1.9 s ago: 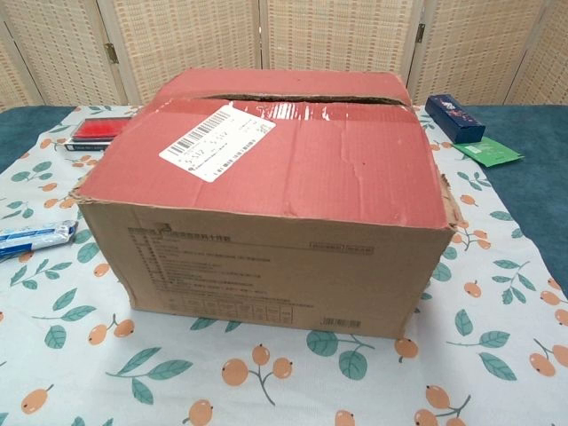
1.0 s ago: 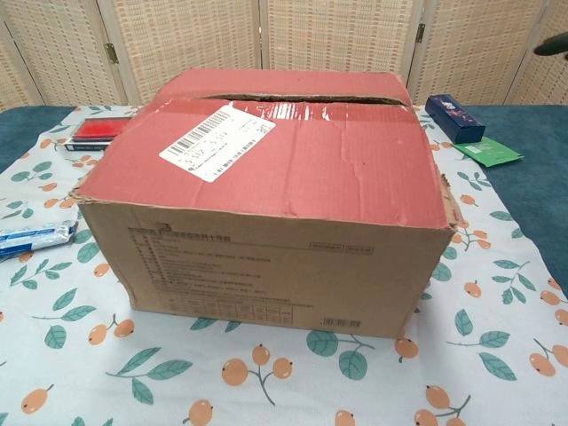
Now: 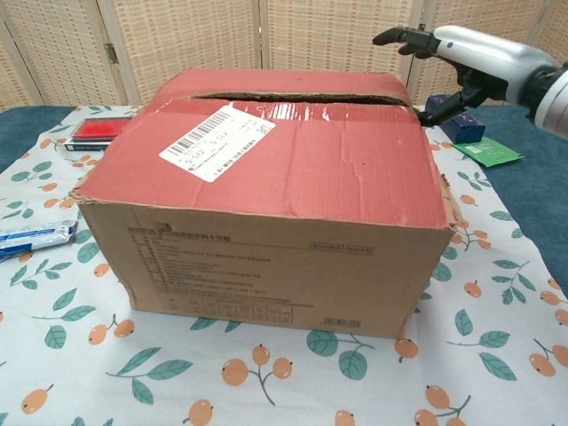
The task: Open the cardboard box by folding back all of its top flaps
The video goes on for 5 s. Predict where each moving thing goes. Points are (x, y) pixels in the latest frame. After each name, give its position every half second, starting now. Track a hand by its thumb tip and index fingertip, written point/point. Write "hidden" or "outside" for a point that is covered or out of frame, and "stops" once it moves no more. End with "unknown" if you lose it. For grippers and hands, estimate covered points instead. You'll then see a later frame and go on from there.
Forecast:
red and brown cardboard box: (267, 197) (267, 193) (269, 175) (267, 197) stops
right robot hand: (410, 114)/(374, 41) (375, 80)/(358, 2) (373, 21)/(364, 0) (387, 16)/(377, 0) (365, 25)/(359, 0) (401, 20)/(386, 8) (439, 25)/(409, 34) (463, 26)/(419, 36) (458, 29)/(415, 41) (454, 40)/(412, 56) (447, 34)/(399, 53)

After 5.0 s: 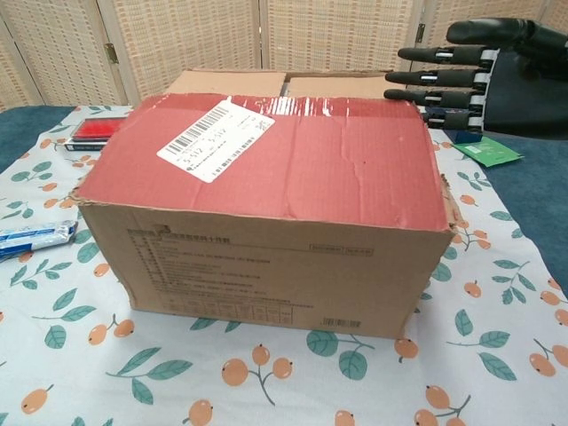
red and brown cardboard box: (267, 197) (265, 190) (257, 173) (256, 160) (253, 155) (247, 223) (251, 233) (244, 247) stops
right robot hand: (447, 34)/(399, 53) (461, 0)/(404, 9) outside outside outside outside outside outside (254, 35)/(265, 31) (222, 65)/(248, 59) (221, 76)/(248, 72)

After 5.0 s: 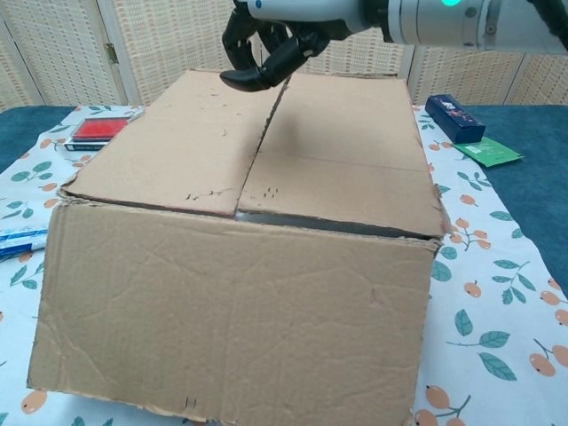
red and brown cardboard box: (242, 248) (242, 248) (242, 248) (242, 248) (243, 248) (244, 245) (246, 242) (256, 237) (268, 232) (249, 248) (251, 248)
right robot hand: (221, 76)/(248, 73) (219, 86)/(247, 84) (216, 115)/(244, 114) (223, 127)/(252, 123) (239, 97)/(267, 93) (281, 45)/(306, 41) (330, 3)/(348, 4) outside outside outside outside

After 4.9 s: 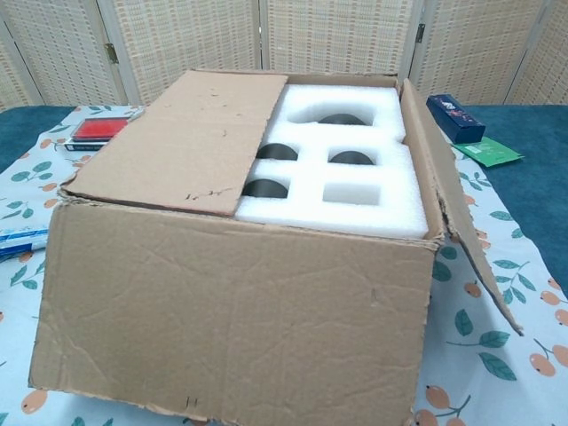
red and brown cardboard box: (251, 248) (251, 248) (251, 248) (251, 248) (251, 248) (251, 248) (248, 246) (244, 243) (242, 242) (241, 240) (233, 230)
left robot hand: outside outside (155, 46)/(212, 87) (265, 90)/(301, 129) (284, 107)/(311, 140) (267, 99)/(296, 130) (256, 99)/(283, 128) (256, 106)/(283, 134) (249, 95)/(277, 122) (213, 34)/(250, 62) outside

